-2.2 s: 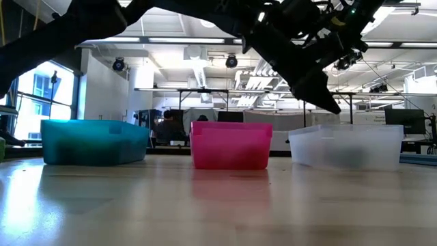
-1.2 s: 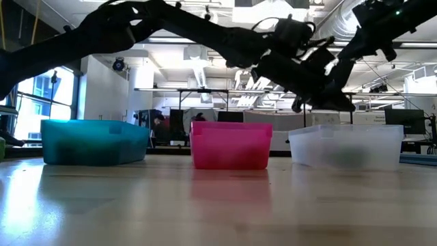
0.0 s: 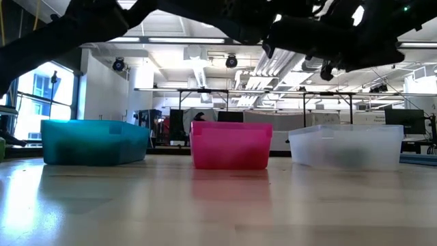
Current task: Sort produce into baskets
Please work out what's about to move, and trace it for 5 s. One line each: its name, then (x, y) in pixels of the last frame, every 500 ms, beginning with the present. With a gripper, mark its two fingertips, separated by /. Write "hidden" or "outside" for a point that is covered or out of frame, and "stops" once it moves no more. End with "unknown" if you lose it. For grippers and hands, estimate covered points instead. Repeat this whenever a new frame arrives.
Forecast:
green round fruit: (1, 150) (1, 150) (1, 150) (1, 150) (1, 150) (1, 150) (1, 150) (1, 150) (4, 153) (1, 151) (126, 108)
robot's left gripper: (405, 58)/(405, 58) outside (327, 26)/(327, 26) outside outside (79, 54)/(79, 54) (25, 80)/(15, 78) (3, 118)/outside (8, 169)/outside outside (81, 127)/(55, 124)
robot's right gripper: (340, 54)/(340, 54) (340, 54)/(340, 54) (339, 54)/(339, 54) (341, 56)/(341, 56) (341, 57)/(341, 57) (342, 58)/(342, 58) (343, 61)/(343, 61) (344, 62)/(344, 62) (345, 63)/(345, 63) stops

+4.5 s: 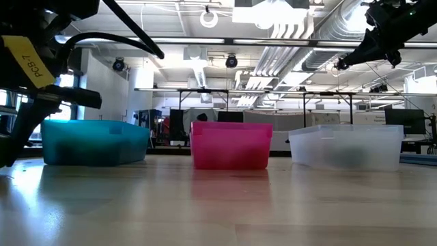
green round fruit: (1, 151) (126, 108) (251, 65) (328, 79) (332, 109) (335, 138) (337, 156) stops
robot's left gripper: outside (81, 127)/(55, 124) (254, 69)/(260, 60) (328, 82)/(340, 71) (334, 112)/(348, 103) (335, 107)/(354, 94) (340, 81)/(358, 67) (340, 65)/(341, 65) (334, 65)/(334, 65) (325, 47)/(325, 47) (254, 38)/(254, 38)
robot's right gripper: (346, 65)/(346, 65) (346, 65)/(346, 65) (346, 65)/(346, 65) (345, 64)/(345, 64) (345, 64)/(345, 64) (345, 64)/(345, 64) (345, 64)/(345, 64) (345, 63)/(345, 63) (343, 58)/(343, 58) (346, 57)/(346, 57) (338, 50)/(338, 50)

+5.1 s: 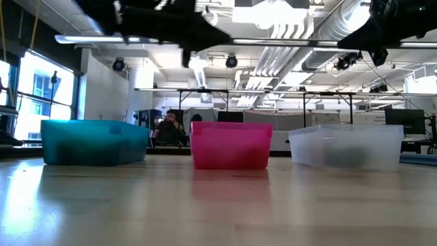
robot's left gripper: (237, 37)/(237, 37) (172, 38)/(172, 38) (139, 44)/(139, 44) (113, 56)/(113, 56) (118, 71)/(118, 71) (120, 93)/(120, 93) stops
robot's right gripper: (338, 47)/(338, 47) (338, 25)/(338, 25) (333, 35)/(333, 35) (341, 46)/(341, 46) (335, 60)/(335, 60) (334, 74)/(334, 74) stops

